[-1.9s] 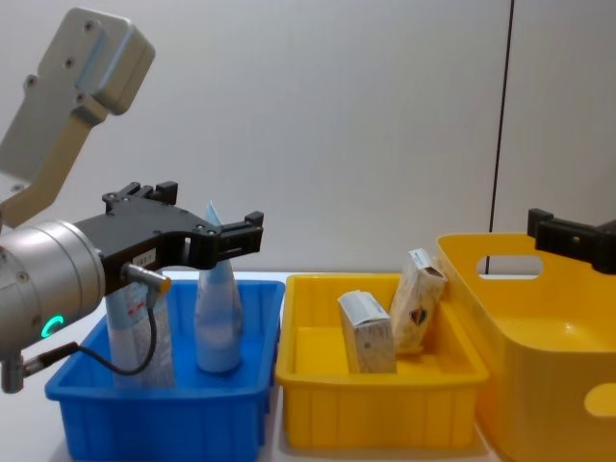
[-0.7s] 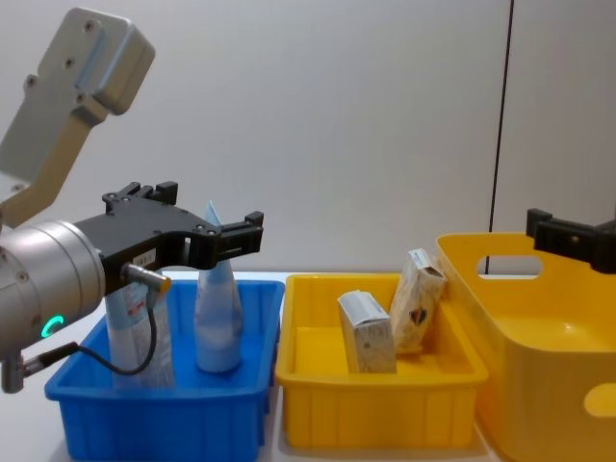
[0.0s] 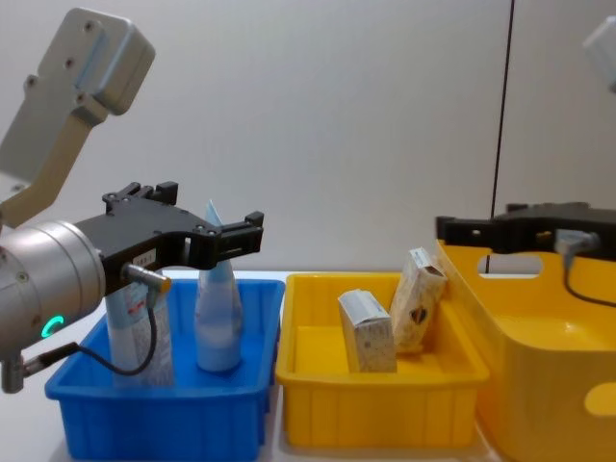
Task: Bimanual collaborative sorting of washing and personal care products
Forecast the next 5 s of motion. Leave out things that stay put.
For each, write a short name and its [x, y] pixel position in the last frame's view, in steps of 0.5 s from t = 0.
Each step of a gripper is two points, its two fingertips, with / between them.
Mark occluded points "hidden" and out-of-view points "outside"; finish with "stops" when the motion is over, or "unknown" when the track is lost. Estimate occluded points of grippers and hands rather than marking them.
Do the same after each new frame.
small white drink carton: [368, 345] [368, 345] [368, 345] [368, 345] [368, 345] [368, 345] [363, 343] [359, 342] [404, 282] [448, 221] [508, 172]
right gripper: [440, 228]/[509, 215] [366, 236]/[414, 224] [359, 262]/[398, 246] [347, 286]/[382, 267] [331, 309]/[367, 287] [316, 332]/[351, 307] [323, 329]/[347, 310] [330, 326]/[344, 314] [377, 263]/[391, 253] [423, 199]/[439, 192] [484, 147]/[501, 142]

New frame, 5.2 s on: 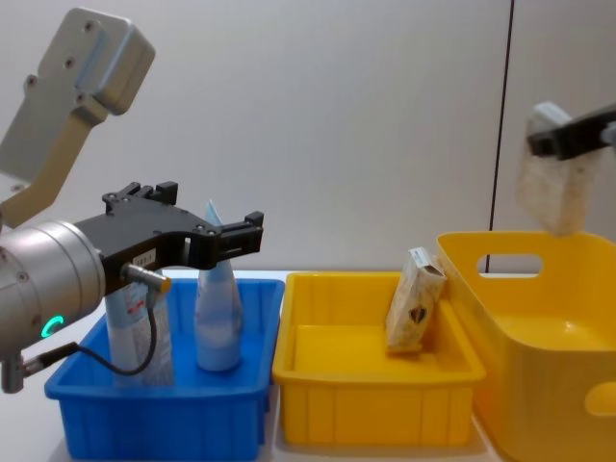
small white drink carton: [556, 168] [602, 180] [584, 314] [577, 349] [570, 384] stops
left gripper: [257, 231]/[170, 193] [257, 231]/[170, 193] [257, 231]/[170, 193] [225, 204]/[139, 172] [192, 177]/[107, 151] [176, 218]/[95, 198] [166, 257]/[87, 239] [176, 291]/[93, 270] [181, 302]/[98, 277] [177, 303]/[106, 281] [162, 297]/[123, 287]
right gripper: [531, 144]/[550, 140] [579, 155]/[600, 150] [578, 162]/[614, 149] [577, 164]/[614, 151] stops

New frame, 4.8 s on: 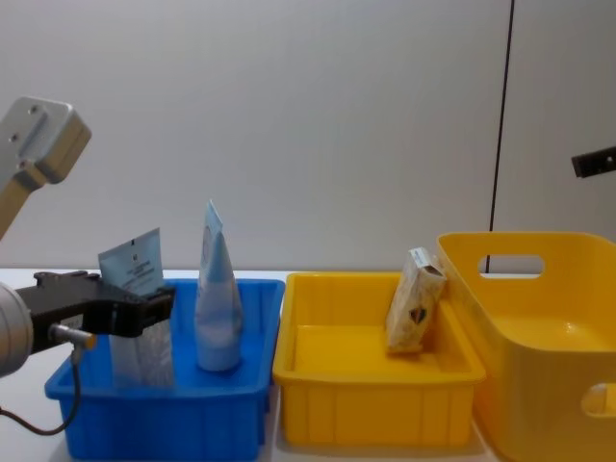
white and light blue tube with red stripe: [139, 322] [145, 324] [143, 324] [143, 324] [140, 320] [136, 308] [127, 278] [137, 233] [164, 181] [191, 148] [199, 142]
left gripper: [169, 300]/[115, 285] [154, 294]/[133, 289] [152, 294]/[136, 290] [152, 293]/[135, 289] [147, 286]/[131, 283] [134, 263]/[118, 261] [112, 223]/[98, 225] [105, 177]/[89, 185] [120, 126]/[102, 134] [144, 90]/[125, 98] [153, 83]/[135, 91]
right gripper: [576, 167]/[614, 153] [576, 167]/[614, 153] [576, 167]/[614, 153] [576, 167]/[614, 153] [576, 167]/[614, 153] [576, 167]/[614, 153] [576, 167]/[614, 153] [576, 167]/[614, 153] [570, 167]/[614, 149] [526, 169]/[586, 136] [477, 171]/[530, 133]

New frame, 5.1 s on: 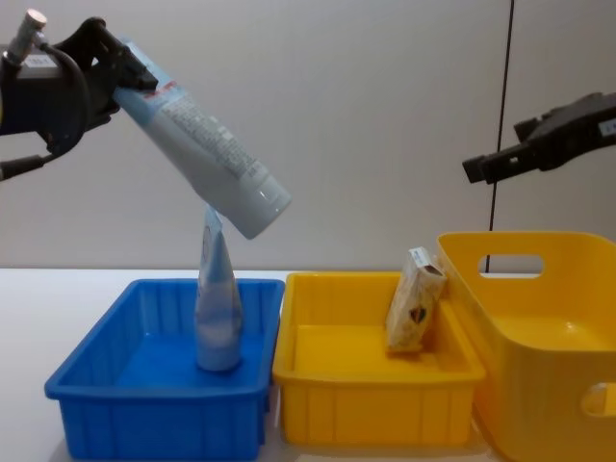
white and light blue tube with red stripe: [200, 142] [210, 156] [212, 157] [211, 152] [213, 157] [232, 179] [243, 173] [251, 161] [250, 160] [244, 162] [250, 163]
left gripper: [154, 83]/[136, 91] [166, 98]/[147, 107] [167, 100]/[149, 109] [165, 96]/[146, 105] [167, 99]/[148, 108] [185, 121]/[167, 129] [196, 115]/[178, 123] [206, 101]/[188, 109] [209, 96]/[191, 104] stops
right gripper: [467, 171]/[518, 133] [441, 120]/[478, 95] [390, 76]/[423, 64] [354, 111]/[385, 96] [331, 142]/[356, 127] [314, 142]/[340, 126] [306, 159]/[331, 142] [294, 165]/[319, 148] [279, 169]/[303, 152] [263, 174]/[287, 157] [247, 168]/[275, 150]

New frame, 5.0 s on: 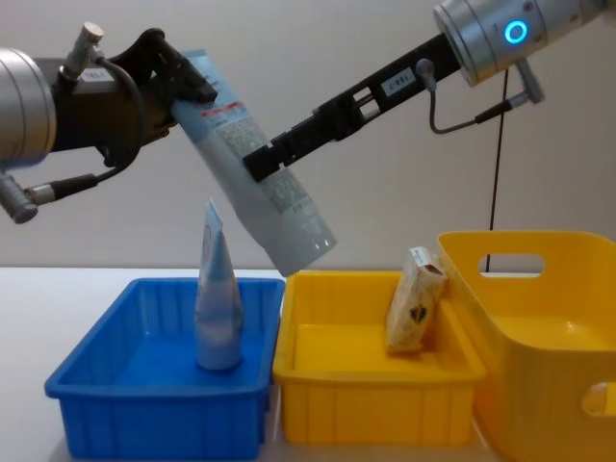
white and light blue tube with red stripe: [250, 163] [246, 160] [243, 145] [246, 127] [248, 117] [249, 117] [251, 119] [257, 119] [297, 115] [397, 117] [500, 130]
left gripper: [213, 94]/[194, 102] [207, 91]/[189, 99] [201, 75]/[183, 83] [203, 56]/[185, 64] [203, 47]/[185, 54] [206, 42]/[185, 55] [213, 29]/[182, 68] [221, 15]/[177, 82] [227, 4]/[168, 93] stops
right gripper: [247, 168]/[275, 150] [240, 166]/[269, 147] [237, 166]/[266, 147] [236, 166]/[264, 147] [238, 165]/[263, 149] [243, 161]/[261, 150] [245, 160]/[260, 151] [253, 158]/[265, 151] [297, 156]/[311, 147] [397, 153]/[410, 145] [496, 159]/[511, 151]

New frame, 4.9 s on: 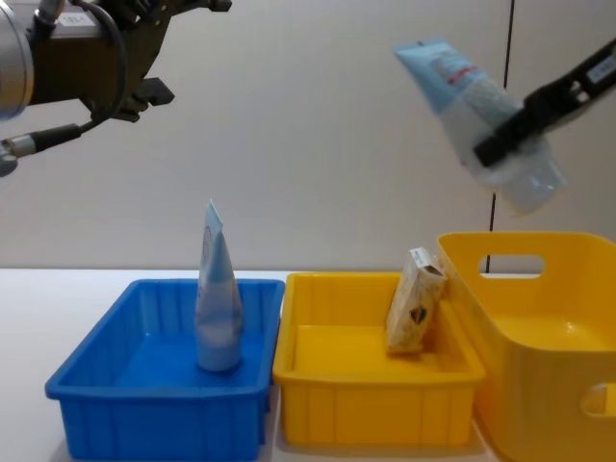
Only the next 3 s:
white and light blue tube with red stripe: [481, 125] [576, 150] [602, 170] [574, 177] [562, 193] [555, 332] [555, 332]
right gripper: [478, 156]/[493, 148] [567, 170]/[582, 164] [590, 190]/[605, 184] [564, 200]/[578, 196] [558, 207]/[580, 203] [547, 210]/[582, 208] [543, 210]/[587, 207]

